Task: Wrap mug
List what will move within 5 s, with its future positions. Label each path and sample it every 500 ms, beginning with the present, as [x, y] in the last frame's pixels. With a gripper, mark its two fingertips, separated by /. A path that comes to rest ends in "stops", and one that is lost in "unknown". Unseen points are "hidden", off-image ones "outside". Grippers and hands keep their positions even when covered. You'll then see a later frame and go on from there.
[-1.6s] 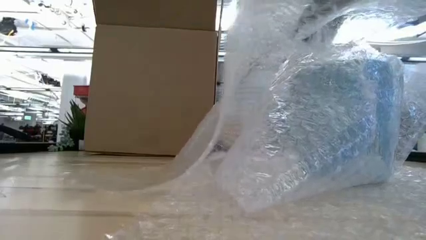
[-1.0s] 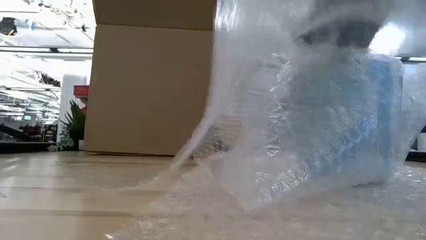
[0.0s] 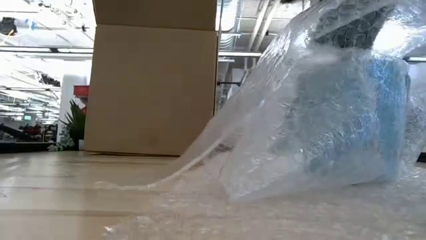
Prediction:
blue mug: [345, 121] [345, 121] [345, 121] [345, 121] [345, 121] [349, 121] [358, 122] [367, 123] [369, 124] [359, 125] [335, 123]
bubble wrap sheet: [317, 110] [317, 110] [318, 110] [318, 111] [320, 113] [327, 115] [337, 123] [346, 130] [336, 130] [333, 117] [322, 114]
bubble wrap sheet: [300, 203] [300, 203] [300, 203] [300, 203] [301, 203] [306, 203] [316, 203] [326, 203] [326, 203] [296, 202] [295, 200]
left gripper: [318, 61]/[353, 60] outside outside outside outside outside outside outside [323, 110]/[376, 100] [300, 117]/[326, 112] [283, 123]/[308, 115]
right gripper: outside outside outside outside [317, 91]/[389, 101] [384, 85]/[407, 80] outside outside outside outside outside

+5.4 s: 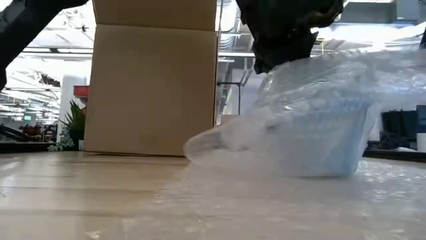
blue mug: [315, 121] [311, 119] [302, 117] [301, 110] [315, 99] [322, 111] [323, 119] [323, 126] stops
bubble wrap sheet: [313, 112] [313, 108] [312, 106] [304, 101] [302, 87] [310, 107] [318, 123] [330, 129] [331, 124] [334, 119] [339, 117]
left gripper: [270, 128]/[294, 117] [266, 129]/[290, 117] [260, 126]/[281, 117] [261, 112]/[279, 105] [269, 88]/[287, 81] [274, 99]/[294, 92] [281, 107]/[307, 98] [292, 79]/[311, 69] [289, 53]/[300, 37] outside [346, 90]/[369, 83]
right gripper: [416, 65]/[422, 73] [394, 61]/[399, 79] [378, 66]/[381, 87] [381, 83]/[388, 102] [385, 60]/[394, 80] [390, 69]/[408, 90] [355, 91]/[412, 130] [368, 92]/[421, 132] [376, 90]/[423, 133] outside outside

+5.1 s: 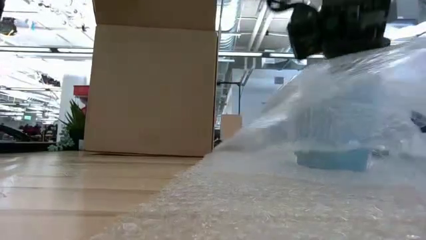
blue mug: [324, 125] [326, 125] [329, 125] [329, 125] [314, 124] [316, 122] hidden hidden hidden hidden hidden
bubble wrap sheet: [339, 117] [340, 111] [340, 105] [334, 105] [330, 109] [335, 105] hidden hidden hidden hidden hidden
bubble wrap sheet: [294, 197] [302, 197] [308, 196] [308, 196] [289, 196] [294, 195] [302, 194] [309, 193] [316, 192] [316, 192] [343, 191]
cardboard box: [152, 79] [152, 79] [152, 79] [152, 79] [152, 79] [152, 79] [152, 79] [152, 79] [152, 79] [155, 78] [194, 79]
left gripper: [346, 90]/[369, 83] [337, 84]/[356, 79] [327, 76]/[339, 74] [337, 73]/[345, 73] [305, 95]/[320, 92] [295, 103]/[313, 99] outside outside outside outside outside
right gripper: outside outside outside outside outside outside outside outside outside [216, 27]/[228, 25] [253, 28]/[262, 27]

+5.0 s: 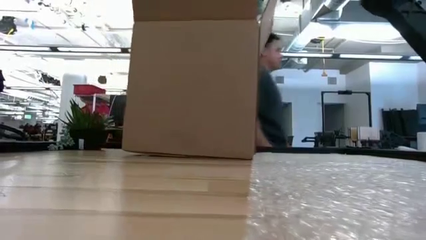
bubble wrap sheet: [343, 191] [372, 178] [391, 171] [386, 171] [387, 171] [387, 171] [387, 171] [383, 172] [384, 172] [386, 172] [383, 174]
cardboard box: [194, 79] [210, 77] [214, 73] [214, 77] [222, 77] [221, 77] [221, 77] [209, 77] [212, 77] [214, 77] [207, 77]

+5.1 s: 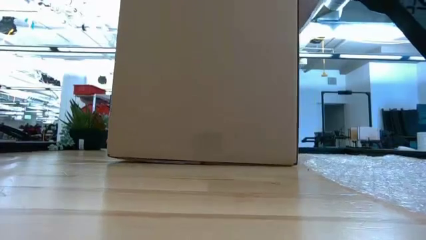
cardboard box: [206, 77] [207, 77] [209, 77] [210, 77] [211, 77] [211, 77] [211, 77] [215, 78] [221, 78] stops

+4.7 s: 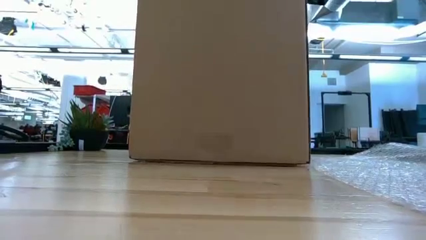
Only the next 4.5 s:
cardboard box: [221, 78] [221, 78] [192, 76] [162, 75] [157, 76] [154, 77] stops

